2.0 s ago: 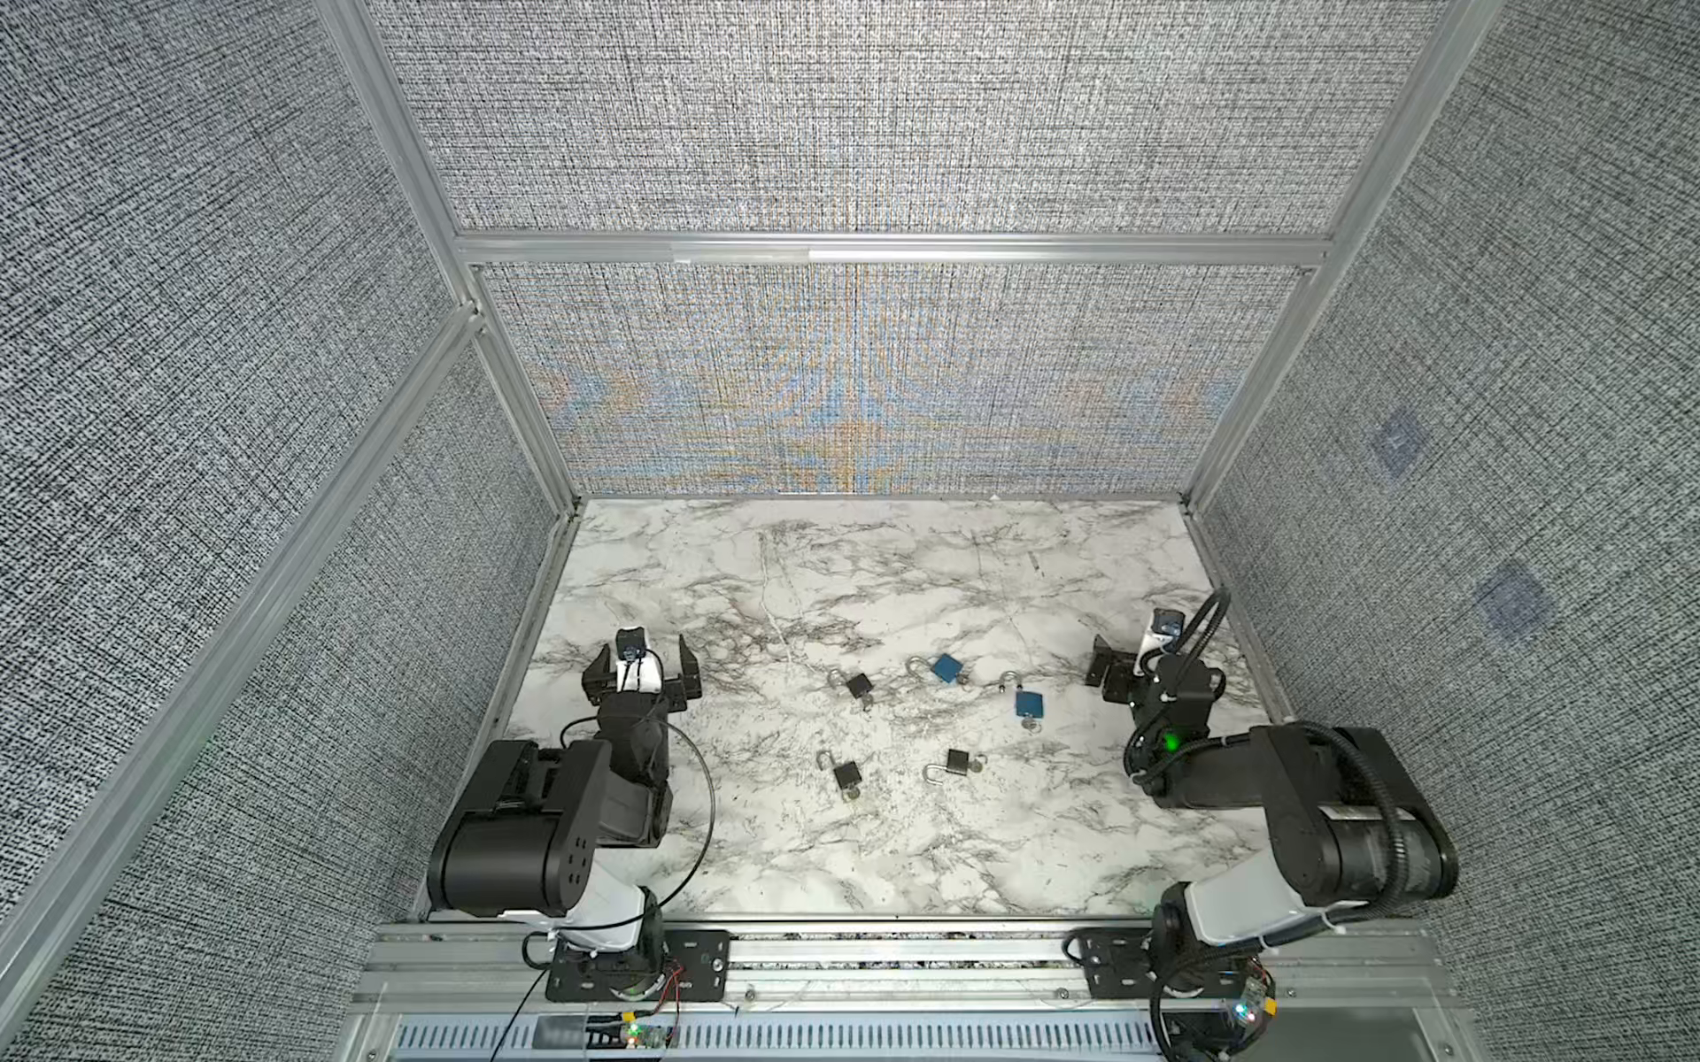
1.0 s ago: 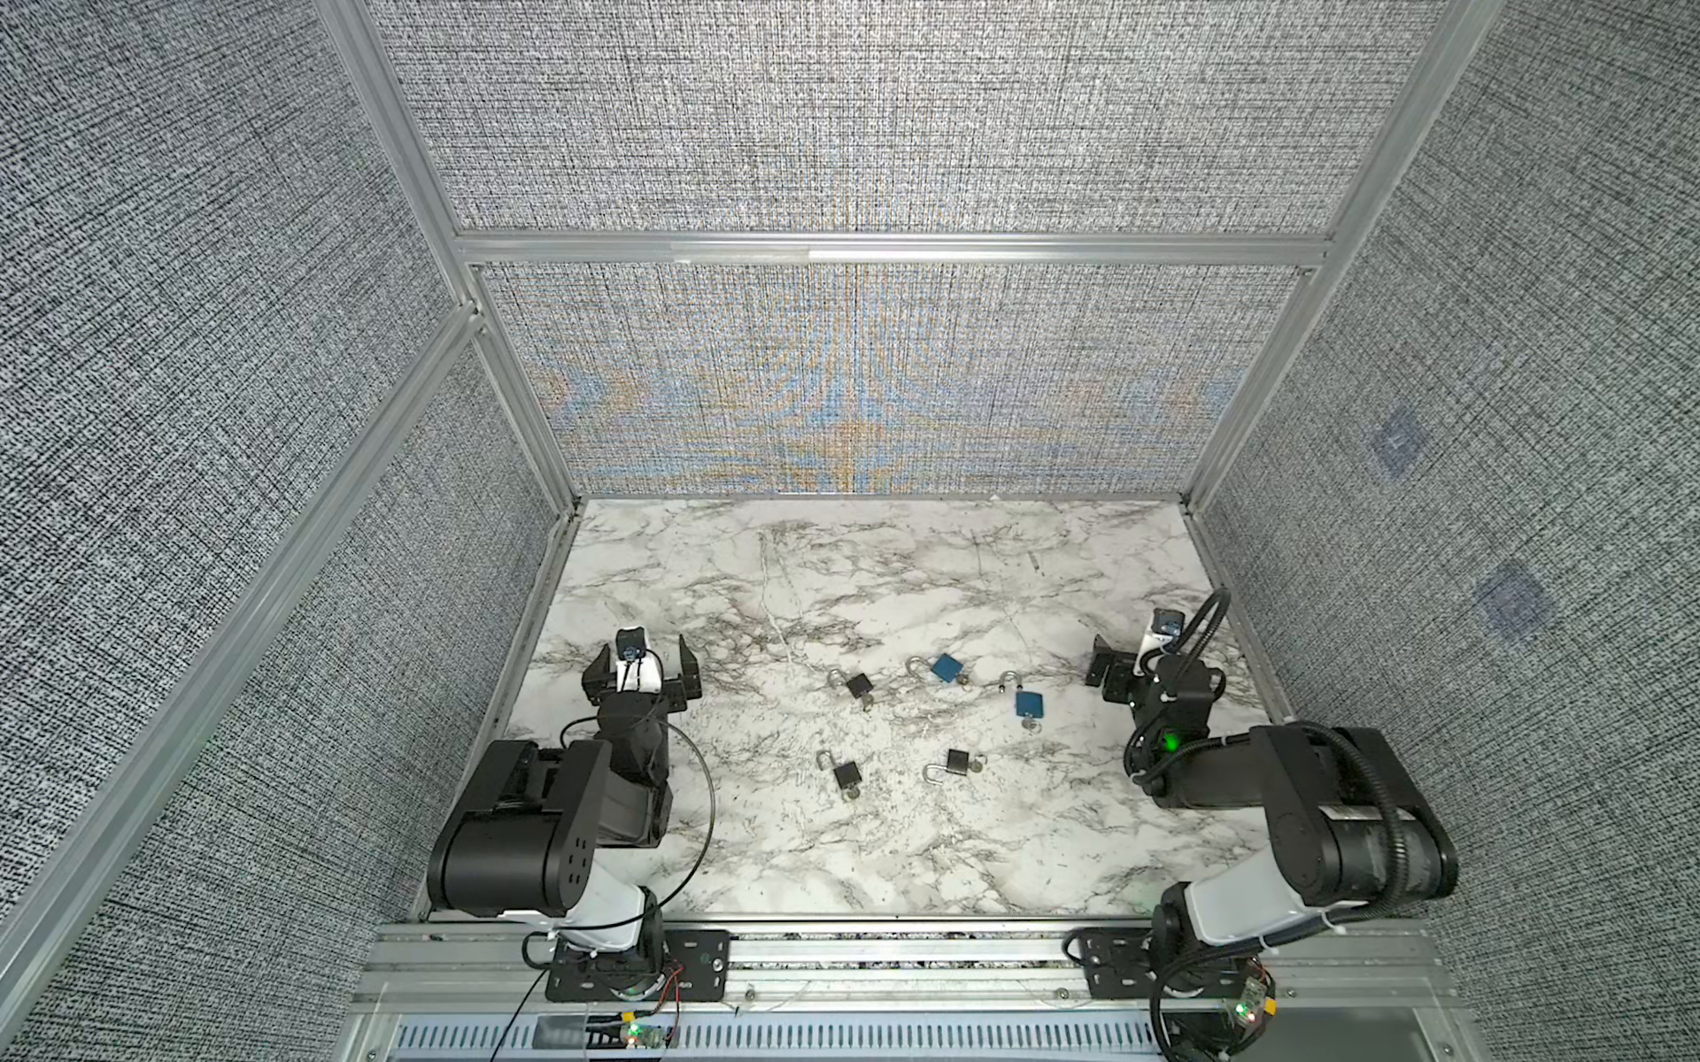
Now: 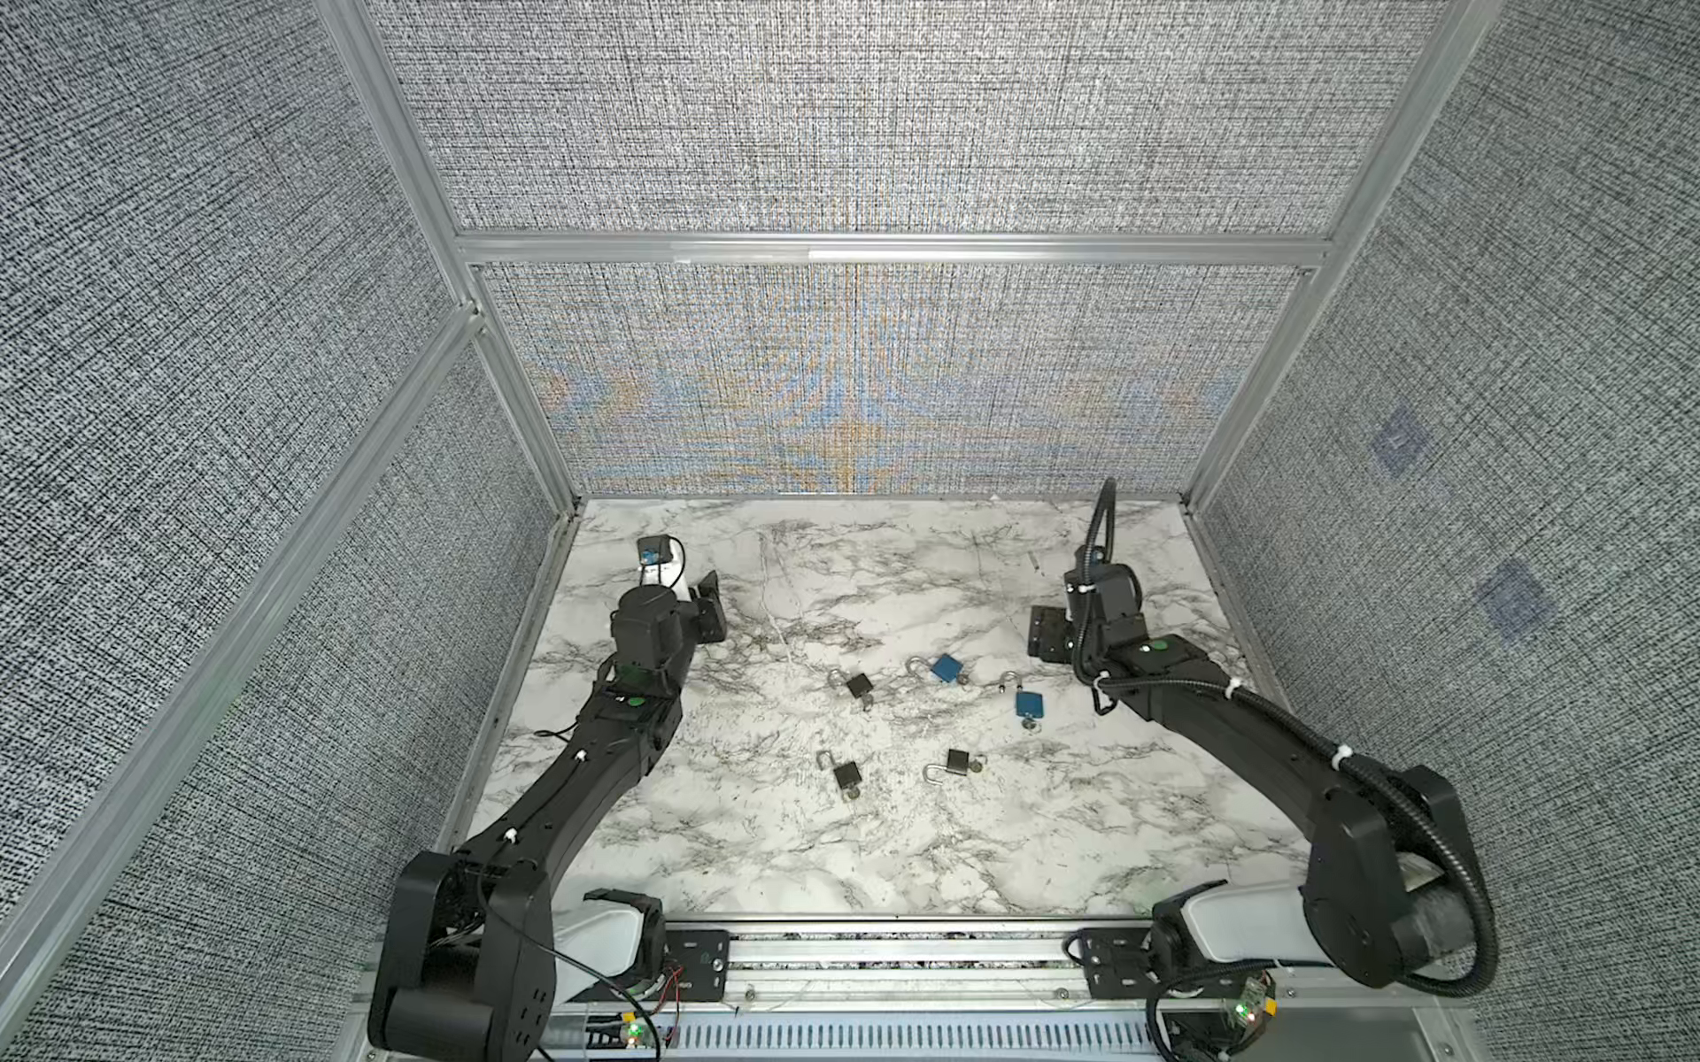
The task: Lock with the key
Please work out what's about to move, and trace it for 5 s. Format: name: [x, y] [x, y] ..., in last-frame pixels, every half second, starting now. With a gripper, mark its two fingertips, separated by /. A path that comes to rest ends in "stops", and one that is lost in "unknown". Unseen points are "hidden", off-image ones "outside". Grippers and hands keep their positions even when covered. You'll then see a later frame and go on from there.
blue padlock: [1028, 701] hidden hidden hidden hidden hidden [991, 666] [968, 666] stops
small silver key: [1031, 722] [1031, 722] [1031, 722] [1031, 722] [1031, 722] [1026, 715] [1004, 696] [981, 696] [972, 696] stops
robot's left gripper: [678, 579]/[711, 575] [718, 600]/[748, 598] [723, 601]/[753, 599] [725, 600]/[754, 598] [725, 599]/[754, 598] [754, 594]/[779, 596] [859, 623]/[880, 628] [915, 641]/[930, 643] [933, 643]/[946, 645] stops
robot's right gripper: [1037, 621]/[1090, 626] [1021, 694]/[1059, 697] [1016, 703]/[1049, 706] [1017, 700]/[1042, 702] [1020, 700]/[1042, 701] [1016, 689]/[1037, 690] [992, 669]/[1012, 669] [965, 669]/[985, 667] stops

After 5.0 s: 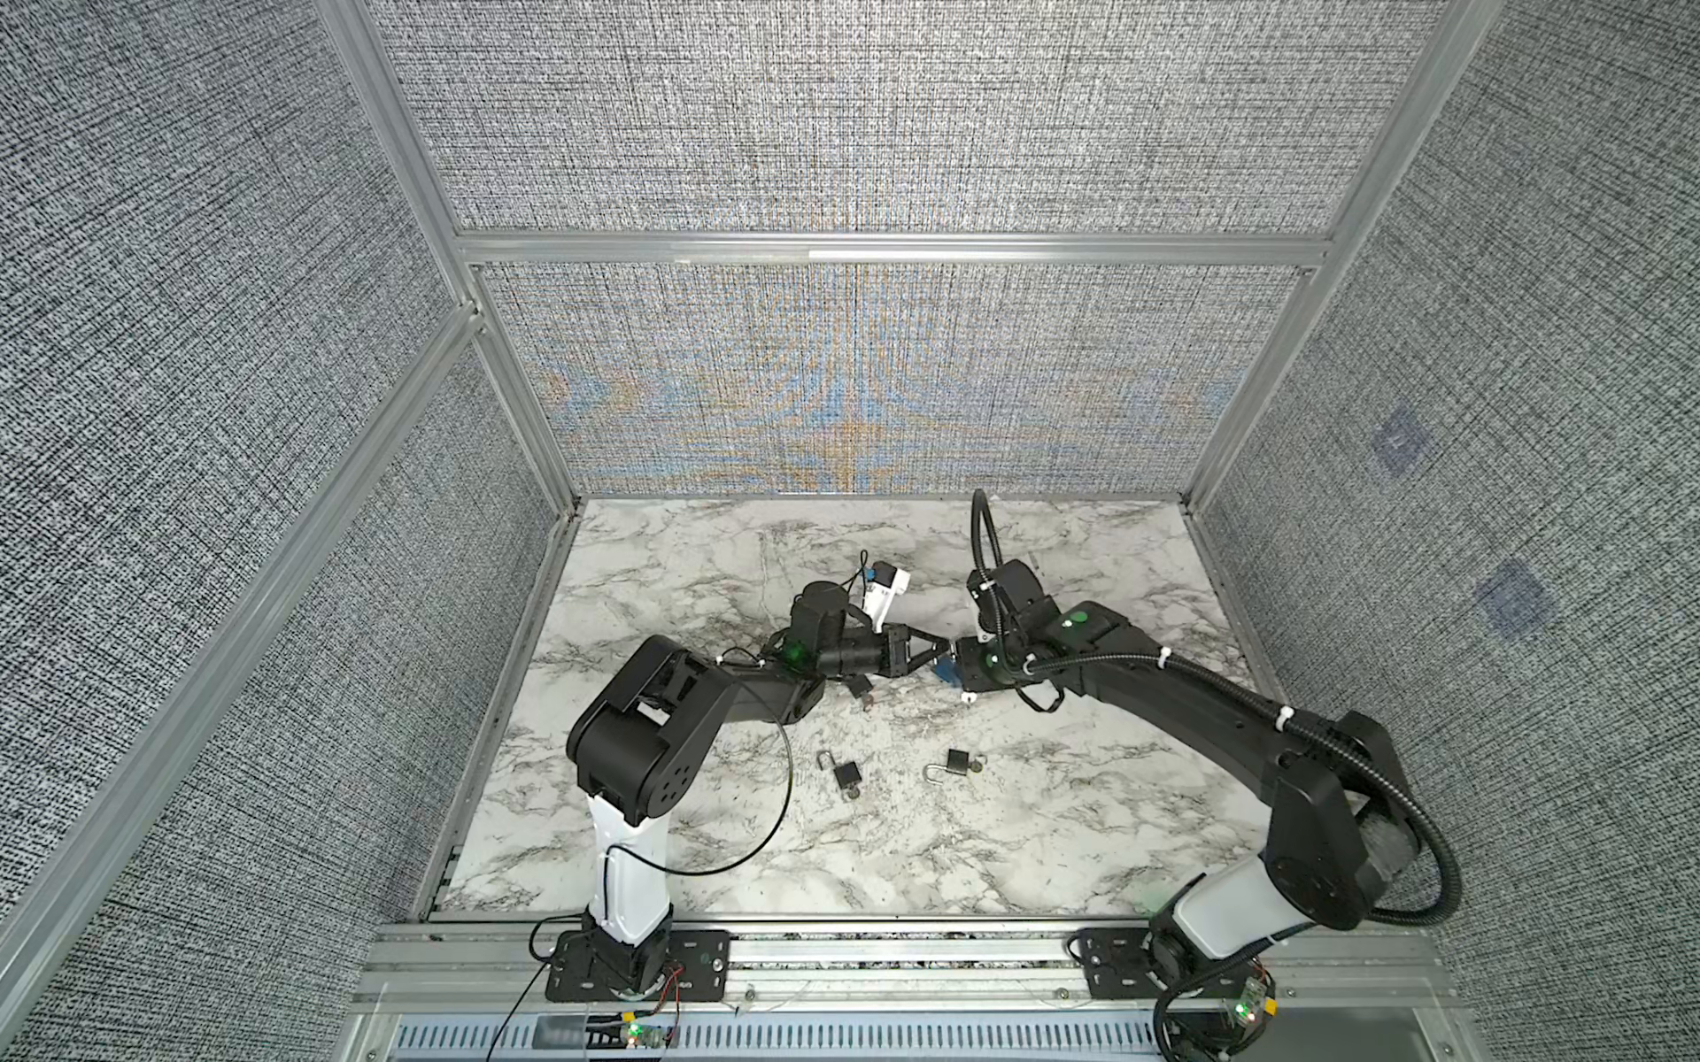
blue padlock: [956, 664] [946, 669] [950, 630] [959, 621] [959, 618] [959, 614] [959, 613] [958, 612] [959, 614] [960, 627] [941, 656]
small silver key: [967, 693] [954, 693] [958, 654] [970, 645] [968, 642] [967, 638] [967, 635] [966, 633] [968, 635] [972, 648] [958, 677]
robot's left gripper: [945, 646]/[946, 647] [941, 646]/[942, 646] [938, 605]/[939, 605] [948, 595]/[949, 594] [948, 592]/[949, 592] [949, 590]/[950, 590] [951, 591]/[952, 591] [950, 591]/[951, 590] [937, 590]/[950, 586] [892, 577]/[908, 579] [906, 614]/[919, 620]
robot's right gripper: [958, 669]/[977, 667] [953, 662]/[988, 661] [967, 670]/[999, 669] [964, 643]/[991, 641] [954, 631]/[974, 629] [954, 629]/[971, 627] [954, 625]/[970, 624] [957, 627]/[959, 627] [967, 620]/[970, 620] [962, 647]/[964, 646] [939, 675]/[940, 675]

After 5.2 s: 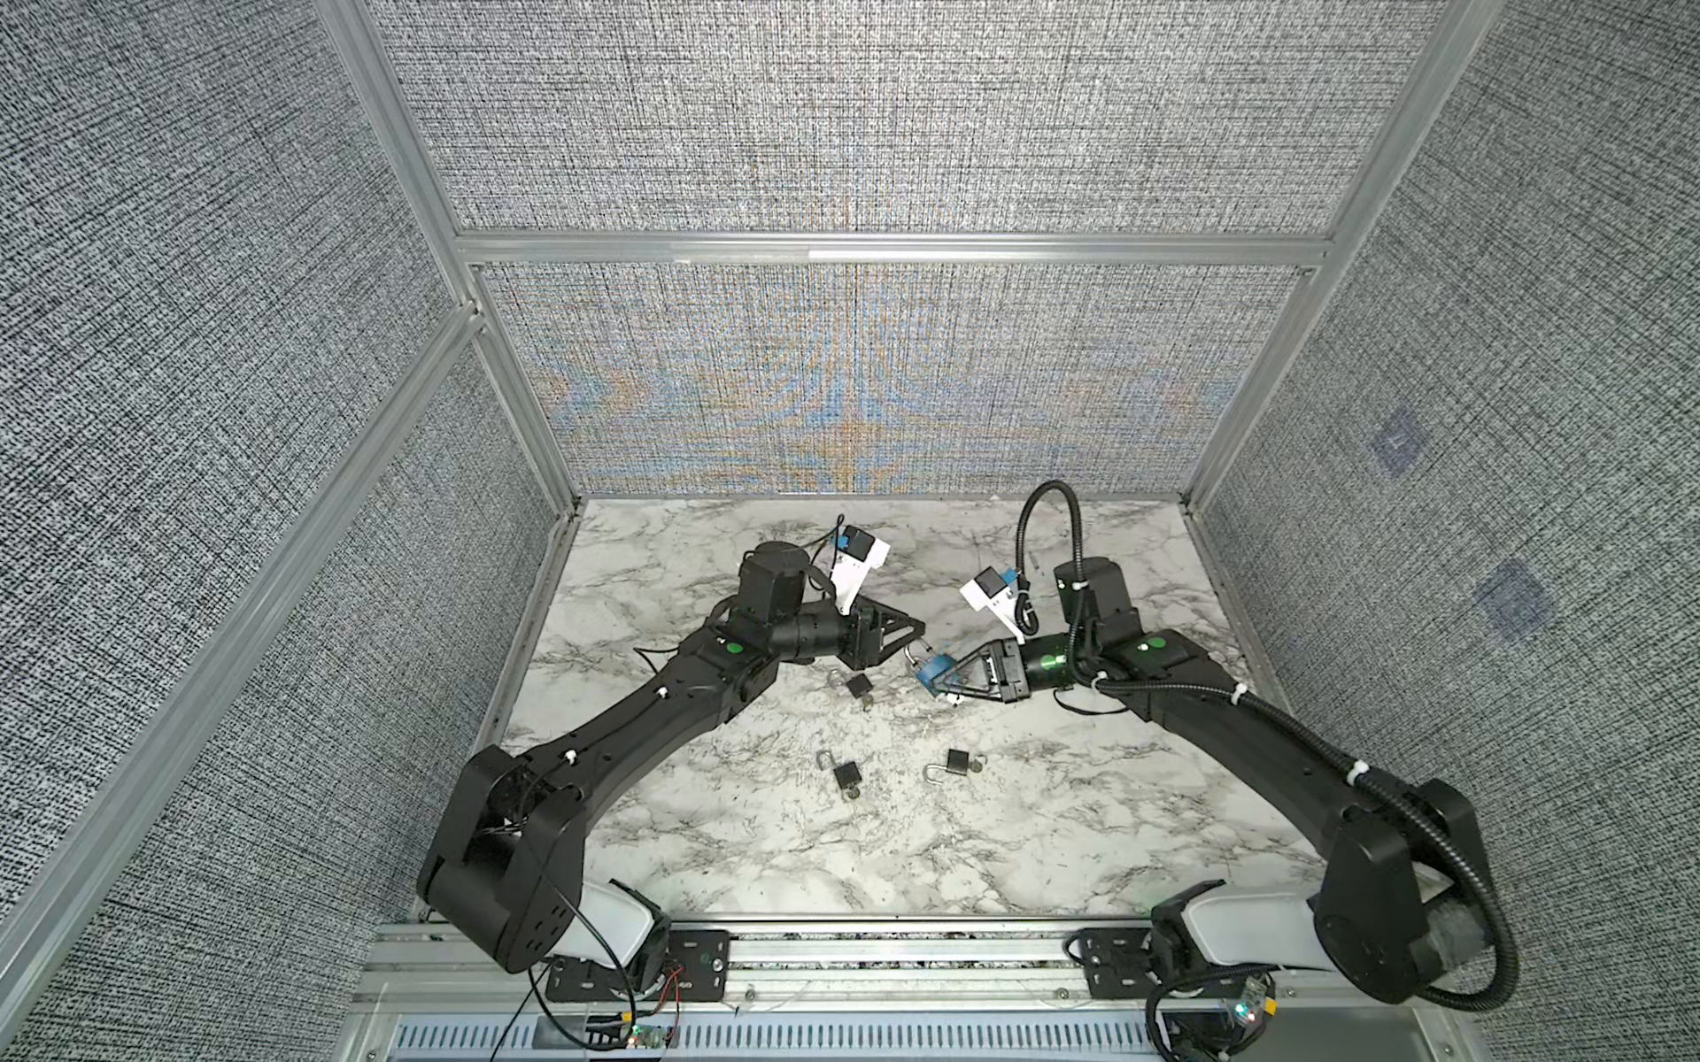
robot's left gripper: [909, 619]/[923, 627] [908, 644]/[917, 651] [910, 649]/[915, 653] [911, 650]/[912, 651] [911, 651]/[912, 652] [910, 655]/[912, 656] [912, 657]/[914, 658] stops

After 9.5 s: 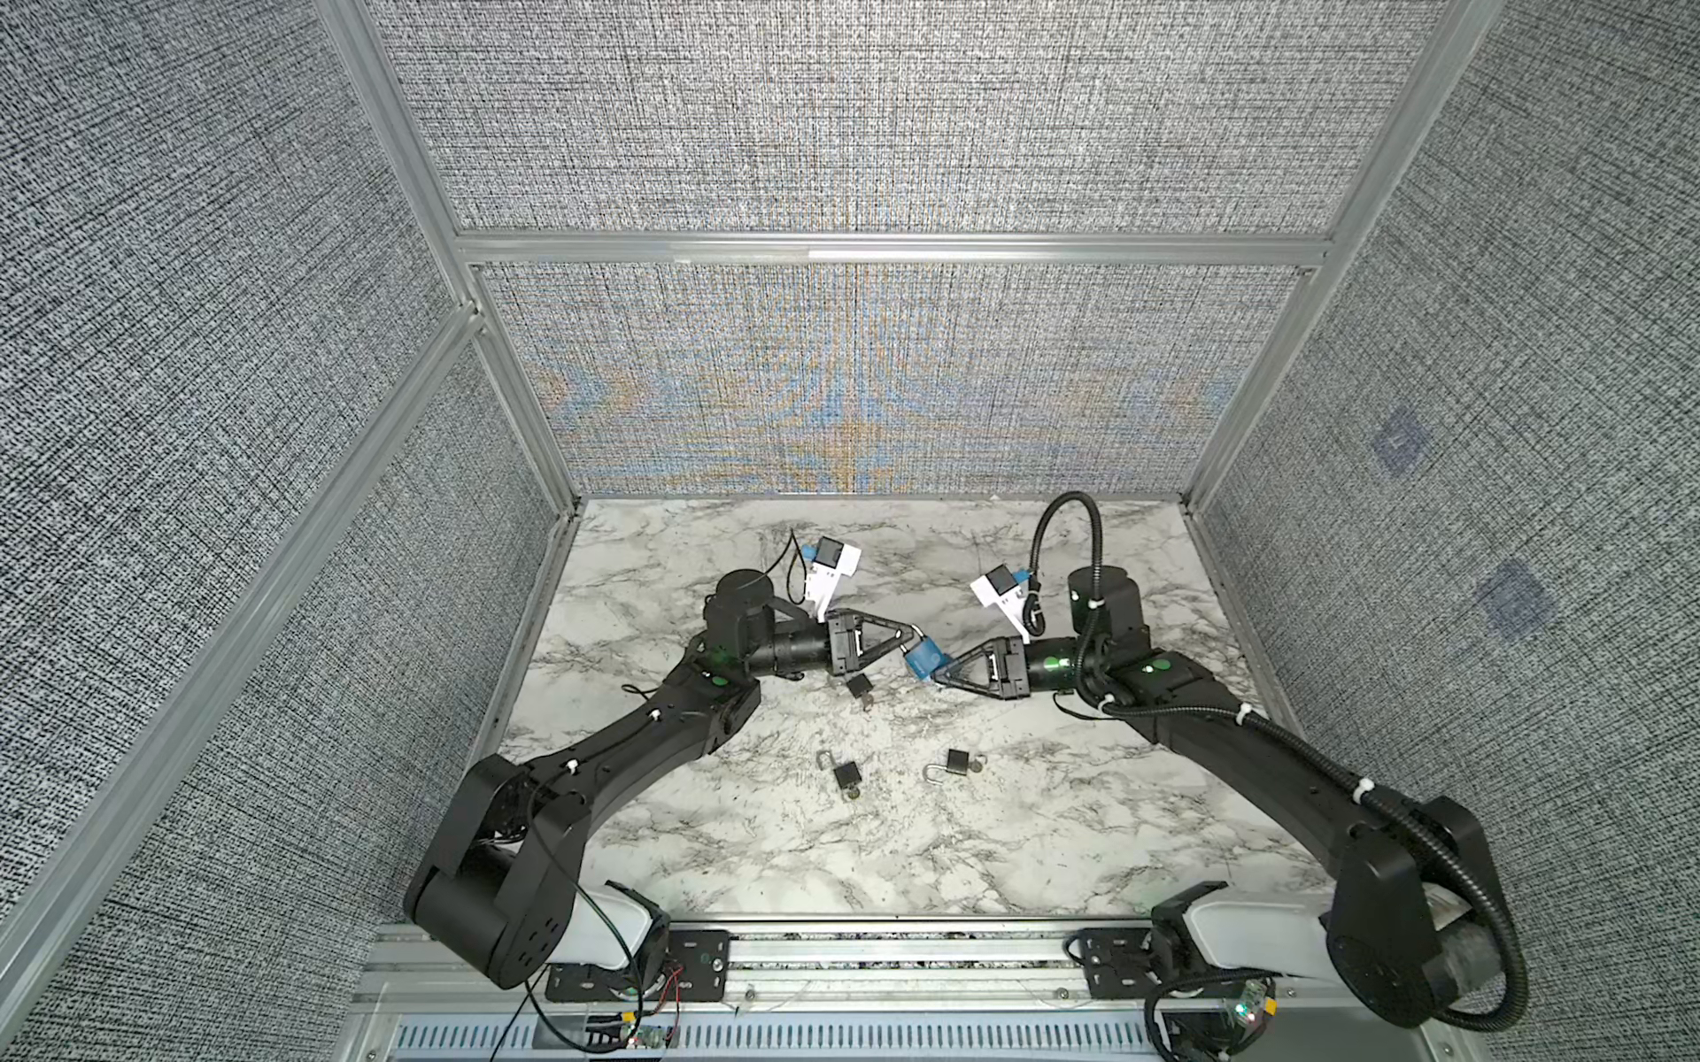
blue padlock: [922, 653] [920, 655] [913, 652] [909, 638] [949, 639] [1004, 640] [1020, 652] [1027, 666] stops
small silver key: [938, 677] [936, 679] [931, 678] [945, 683] [1025, 645] [1089, 628] [1098, 630] [1095, 634] [1089, 639] [1078, 644] [1054, 650]
robot's left gripper: [910, 632]/[911, 632] [909, 633]/[910, 633] [901, 628]/[902, 628] [895, 612]/[896, 612] [937, 613]/[939, 613] [1008, 618]/[1010, 618] [1031, 639]/[1032, 639] [1030, 648]/[1031, 648] [1018, 636]/[1026, 634] [981, 587]/[990, 585] [941, 562]/[949, 563]
robot's right gripper: [935, 675]/[938, 675] [935, 676]/[935, 676] [935, 681]/[935, 681] [946, 689]/[946, 689] [1021, 640]/[1021, 640] [1101, 626]/[1101, 626] [1102, 631]/[1103, 631] [1099, 632]/[1100, 632] [1100, 633]/[1100, 633] [1083, 643]/[1083, 643] [1056, 645]/[1056, 645]

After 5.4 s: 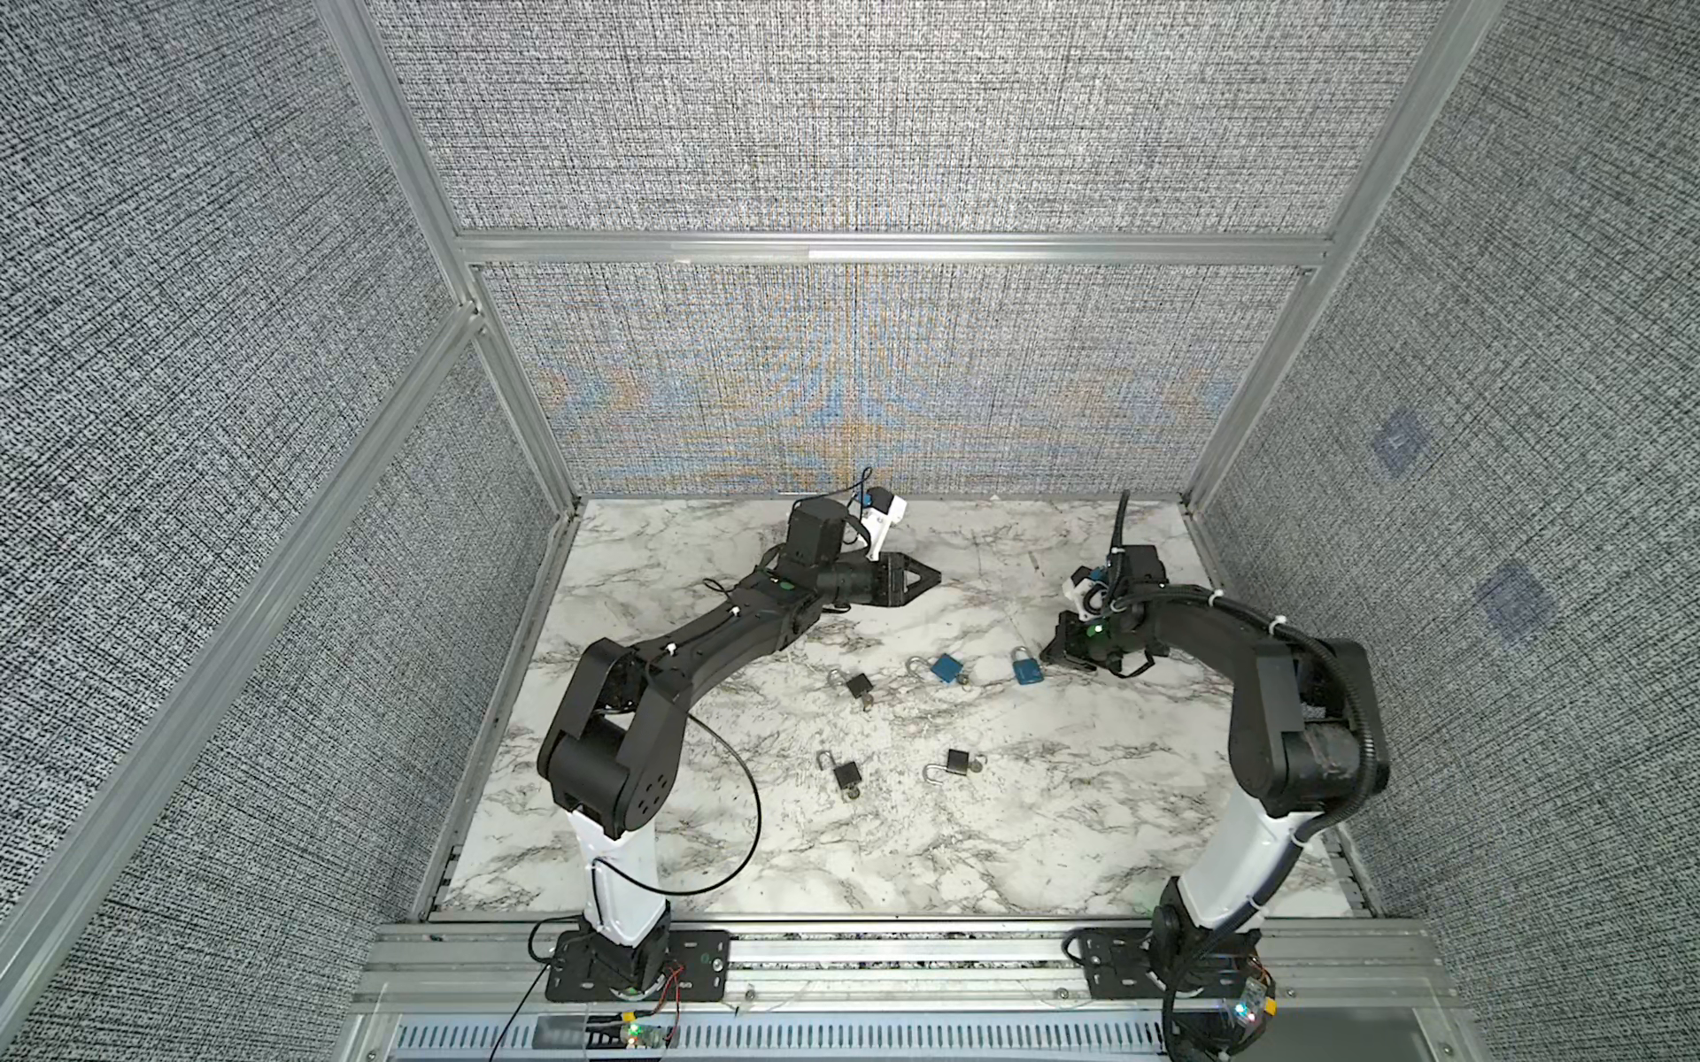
robot's left gripper: [932, 577]/[939, 577] [932, 574]/[939, 575] [932, 576]/[940, 576] [915, 588]/[922, 588] [889, 617]/[897, 617] [884, 622]/[892, 622] [884, 623]/[892, 623] [883, 627]/[891, 627] [882, 627]/[891, 627] [875, 627]/[884, 627] [879, 653]/[887, 653]
robot's right gripper: [1043, 657]/[1044, 657] [1042, 664]/[1042, 664] [1041, 662]/[1048, 664] [1020, 657]/[1030, 658] [957, 727]/[973, 722] [941, 756]/[959, 751] [932, 764]/[957, 755] [941, 773]/[964, 759] [943, 777]/[960, 765] [944, 774]/[959, 765] [931, 737]/[946, 728]

